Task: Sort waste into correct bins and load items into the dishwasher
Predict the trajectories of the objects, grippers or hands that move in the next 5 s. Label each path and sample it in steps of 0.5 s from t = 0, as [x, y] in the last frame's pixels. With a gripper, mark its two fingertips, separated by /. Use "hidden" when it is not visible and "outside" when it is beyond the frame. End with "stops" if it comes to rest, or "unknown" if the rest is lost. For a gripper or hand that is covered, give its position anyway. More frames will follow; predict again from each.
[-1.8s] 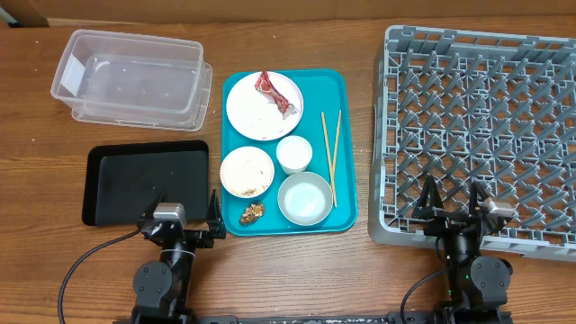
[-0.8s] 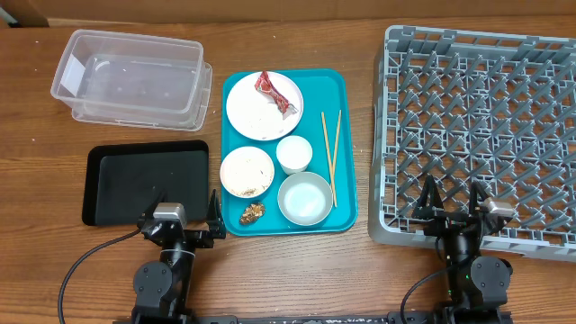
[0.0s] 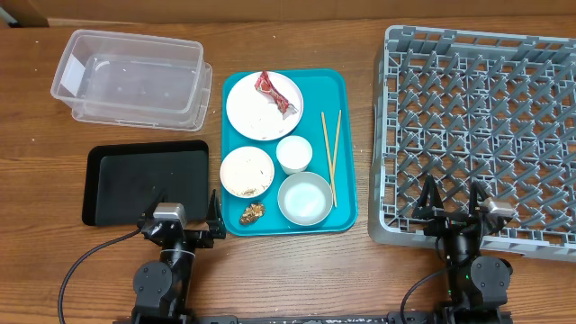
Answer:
robot's left gripper: [166, 191]/[213, 191] [166, 191]/[213, 191] [166, 191]/[213, 191] [167, 191]/[214, 191] [162, 182]/[211, 182] [172, 199]/[221, 196] [195, 150]/[239, 148] [219, 103]/[260, 104] [240, 117]/[276, 120] [258, 119]/[263, 119] [248, 109]/[248, 109]
robot's right gripper: [429, 177]/[472, 184] [430, 177]/[472, 184] [429, 177]/[472, 184] [425, 177]/[468, 181] [430, 171]/[476, 177] [420, 171]/[466, 180] [416, 172]/[462, 181] stops

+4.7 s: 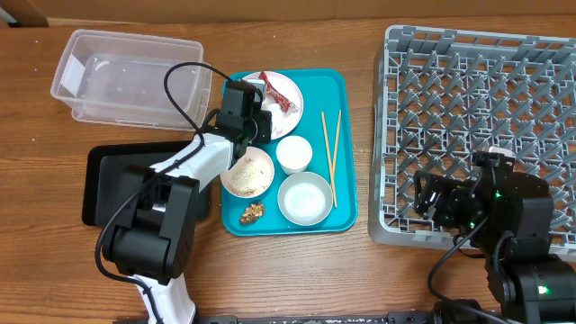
crumpled white napkin: [264, 117] hidden hidden hidden [155, 106] [155, 106] [155, 106] [155, 106] hidden hidden hidden
red wrapper: [275, 94] [275, 94] [275, 94] [275, 94] hidden [275, 94] hidden hidden hidden hidden [173, 99]
robot's left gripper: [259, 118]/[259, 118] [229, 83]/[230, 83] [151, 80]/[158, 78] [183, 80]/[208, 77] [255, 96]/[294, 94] [262, 71]/[303, 65] [264, 95]/[301, 85] [280, 112]/[280, 112] [237, 71]/[237, 71] [159, 82]/[161, 81] [158, 98]/[174, 90]

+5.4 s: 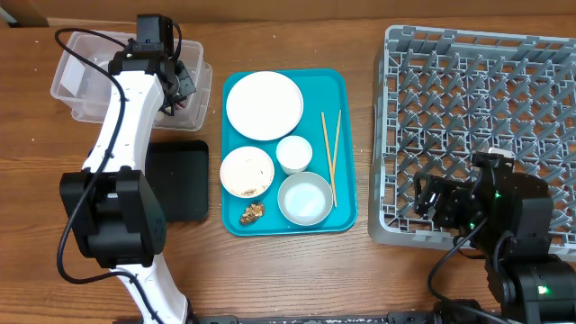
red wrapper: [175, 101] hidden hidden hidden [192, 92] stops
clear plastic bin: [131, 79] [135, 81] [138, 82] [142, 83] stops
white cup: [294, 154] [294, 154] [294, 154] [294, 154] [294, 154] [297, 151] [305, 129] [331, 105] [347, 103] [355, 105] [360, 107]
robot's left gripper: [170, 96]/[173, 94] [186, 101]/[190, 100] [185, 101]/[207, 91] [171, 82]/[202, 70] [246, 128]/[278, 128] [276, 149]/[287, 151] [280, 133]/[280, 133] [324, 104]/[324, 104] [333, 101]/[333, 101] [346, 106]/[346, 106] [348, 107]/[348, 107]
robot's right gripper: [416, 176]/[462, 186] [416, 176]/[462, 186] [416, 177]/[462, 186] [416, 177]/[462, 186] [416, 177]/[462, 186] [416, 177]/[462, 187] [419, 178]/[465, 188] [399, 146]/[441, 150] [352, 146]/[370, 123] [351, 140]/[364, 107] [354, 130]/[365, 105]

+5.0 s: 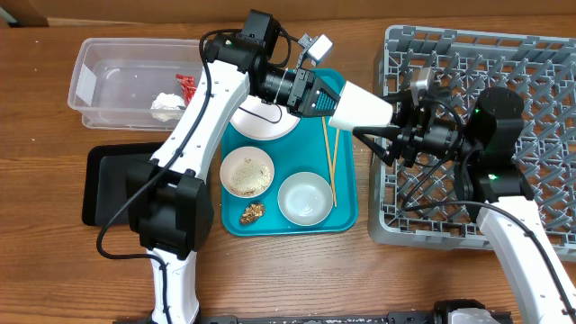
white cup: [360, 107] [360, 109] [359, 111] [364, 120] [412, 123] [506, 126] [557, 168] [550, 187] [543, 189] [536, 193] [539, 193]
robot's left gripper: [348, 107]/[348, 107] [349, 107]/[349, 107] [348, 107]/[348, 107] [304, 115]/[319, 113] [194, 112]/[210, 109] [145, 126]/[162, 122] [148, 132]/[165, 128] [157, 140]/[172, 137] [157, 141]/[173, 137] [157, 141]/[173, 137] [156, 151]/[172, 147]
robot's right gripper: [354, 130]/[365, 105] [354, 128]/[365, 101] [355, 126]/[365, 102] [355, 133]/[368, 120] [388, 133]/[412, 133] [512, 121]/[538, 141] [559, 157]/outside [551, 174]/[573, 200] [542, 172]/[568, 204] [531, 161]/[563, 202] [474, 136]/[500, 164]

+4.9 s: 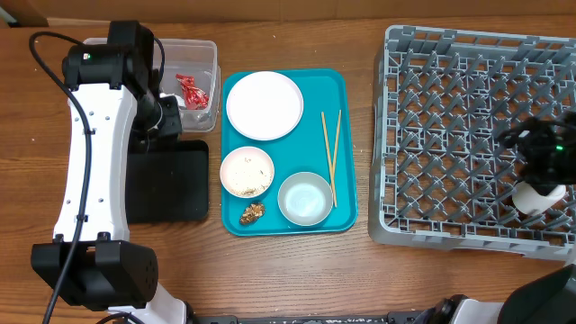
pale grey bowl: [305, 199] [305, 199] [305, 199] [315, 186] [367, 124] [419, 62] hidden hidden hidden hidden hidden
robot's left gripper: [157, 145]/[173, 141] [162, 168]/[179, 165] [170, 197]/[192, 190] [170, 195]/[193, 187] [170, 194]/[194, 186] [169, 188]/[195, 179] [169, 169]/[196, 159] [168, 159]/[197, 149] stops
robot's right gripper: [495, 139]/[518, 170] [387, 140]/[423, 149] [325, 174]/[360, 170] [331, 194]/[343, 194] [340, 194]/[340, 194] [427, 71]/[427, 71] outside outside outside [529, 121]/[545, 126] [492, 79]/[525, 94]

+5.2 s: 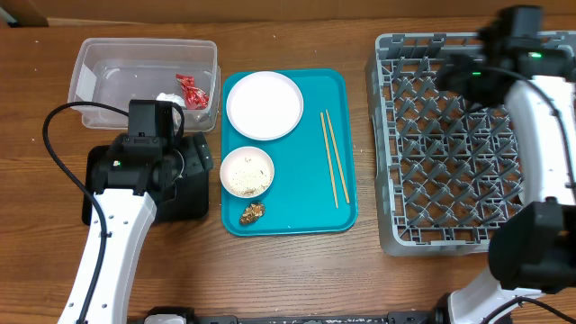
pinkish-white bowl: [247, 172] [247, 172] [247, 172] hidden hidden hidden [244, 169] [232, 167] [193, 169] [174, 173] [178, 165]
white rice: [248, 177] [248, 177] [248, 177] hidden hidden hidden hidden [231, 175] [189, 177] [166, 184] [167, 192]
robot's left gripper: [163, 165]/[202, 151] [164, 178]/[205, 164] [224, 170]/[261, 166] [258, 171]/[289, 175] [267, 175]/[278, 176] [271, 174]/[271, 174] [265, 174]/[265, 174] [254, 166]/[254, 166] [211, 160]/[211, 160] [177, 164]/[177, 164] [174, 162]/[174, 162]
robot's right gripper: [436, 80]/[469, 91] [343, 122]/[375, 125] [374, 140]/[408, 146] [408, 136]/[445, 146] stops

